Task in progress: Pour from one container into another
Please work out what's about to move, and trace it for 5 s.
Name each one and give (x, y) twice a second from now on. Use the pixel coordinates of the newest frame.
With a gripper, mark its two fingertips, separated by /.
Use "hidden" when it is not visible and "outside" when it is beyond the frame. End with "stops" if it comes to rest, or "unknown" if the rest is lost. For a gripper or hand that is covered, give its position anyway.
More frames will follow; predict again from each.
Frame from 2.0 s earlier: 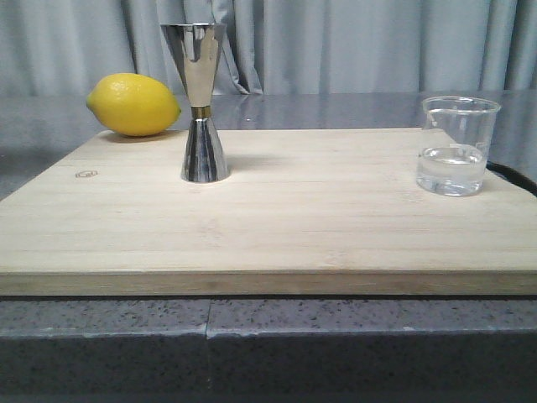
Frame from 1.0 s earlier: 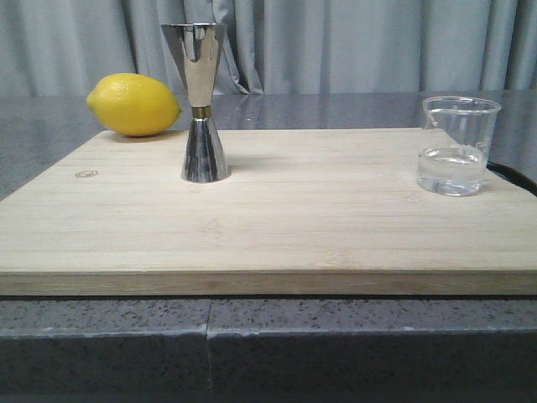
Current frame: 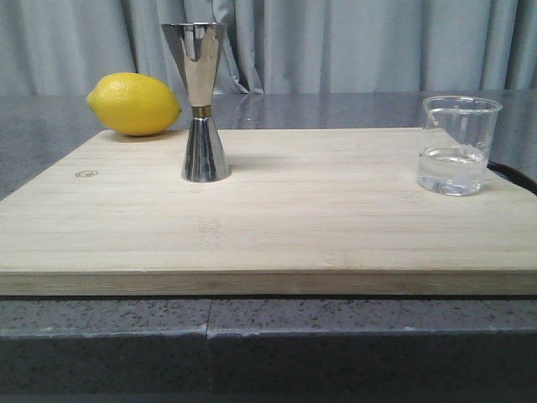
robot's left gripper: outside outside outside outside outside outside (27, 50)/(58, 55) (123, 73)/(132, 78) (175, 94)/(187, 102) (236, 95)/(251, 105) (240, 93)/(247, 98)

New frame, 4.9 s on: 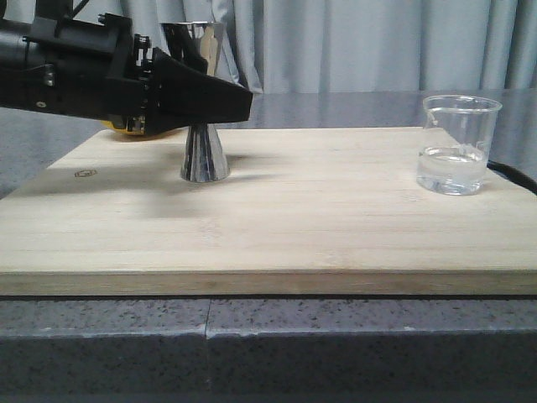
steel double-cone jigger: (199, 102) (199, 101) (204, 73) (201, 56) (199, 39) stops
small clear glass beaker: (456, 145) (456, 145) (456, 145) (456, 145) (456, 145) (456, 145) (456, 145) (456, 145) (459, 145) (457, 144) (439, 56)
robot's left gripper: (239, 96)/(248, 102) (241, 93)/(247, 96) (245, 63)/(251, 63) (243, 15)/(250, 14) stops
robot's right gripper: outside outside outside outside outside outside (475, 97)/outside (427, 132)/(490, 120) (401, 156)/(461, 142) (409, 155)/(450, 145) (382, 41)/(424, 37)

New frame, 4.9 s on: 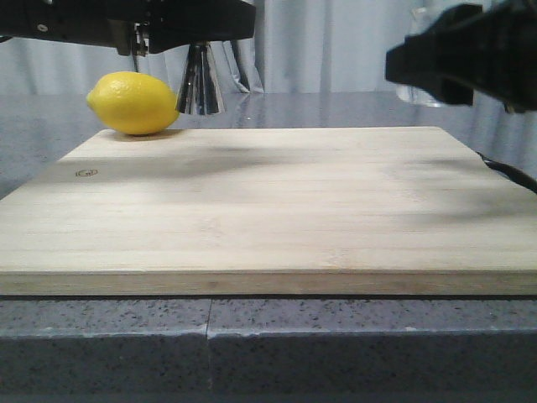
robot's right gripper: (396, 71)/(438, 67) outside outside outside outside outside outside outside outside outside outside

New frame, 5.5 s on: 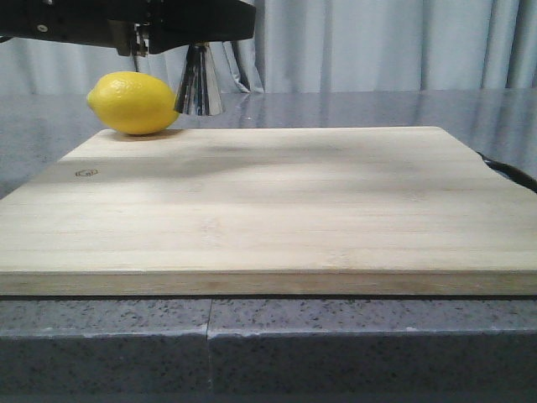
small clear glass beaker: hidden hidden hidden (411, 0) (430, 47) (435, 94) (418, 112) (408, 113) (400, 115) stops
robot's right gripper: outside outside outside outside (409, 66)/(449, 63) (396, 95)/(434, 91) (373, 118)/(409, 114) (363, 125)/(405, 119) (374, 144)/(427, 136) (456, 171)/(518, 159) (513, 133)/outside

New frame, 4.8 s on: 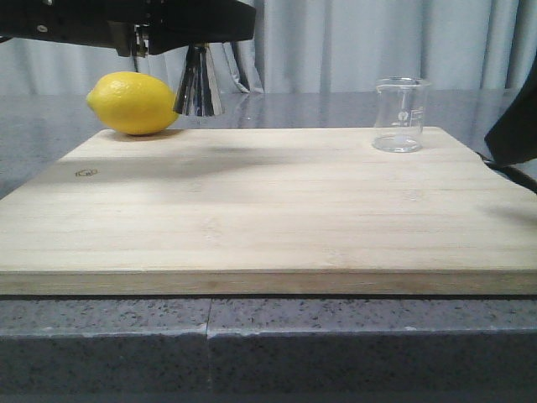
steel double-cone jigger: (199, 39) (199, 39) (206, 55) (213, 71) (216, 87) (210, 92) stops
robot's left gripper: (243, 17)/(250, 16) (243, 17)/(250, 16) (243, 17)/(250, 16) (253, 58)/(260, 59) (255, 76)/(261, 77) (256, 89)/(262, 89) (252, 87)/(267, 89) (220, 74)/(234, 86) (100, 46)/(119, 54) outside outside
robot's right gripper: (504, 148)/outside (514, 133)/outside (515, 134)/outside (515, 133)/outside (512, 128)/outside (511, 125)/outside (511, 125)/outside (511, 125)/outside outside outside outside

